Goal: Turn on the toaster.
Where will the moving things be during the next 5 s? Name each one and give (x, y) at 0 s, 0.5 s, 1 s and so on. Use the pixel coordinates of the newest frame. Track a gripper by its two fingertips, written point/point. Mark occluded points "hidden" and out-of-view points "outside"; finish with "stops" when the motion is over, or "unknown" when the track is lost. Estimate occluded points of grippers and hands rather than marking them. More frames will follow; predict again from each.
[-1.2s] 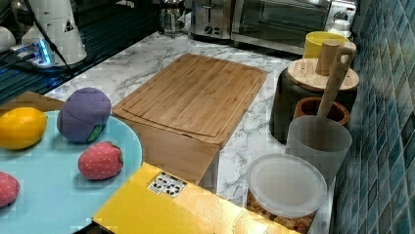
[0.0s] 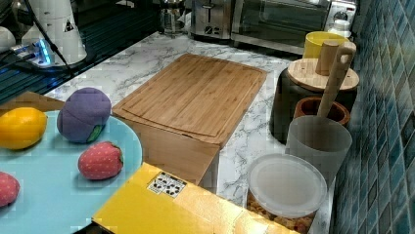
toaster lever: (207, 6) (207, 6) (207, 6) (207, 6) (207, 6) (207, 6) (207, 7) (207, 11) (207, 16) (207, 19) (207, 20)
black robot gripper: outside outside outside outside outside outside (206, 5)/(209, 5) (206, 8)/(209, 8) (206, 14)/(209, 14) (206, 17)/(210, 17) (206, 18)/(210, 18)

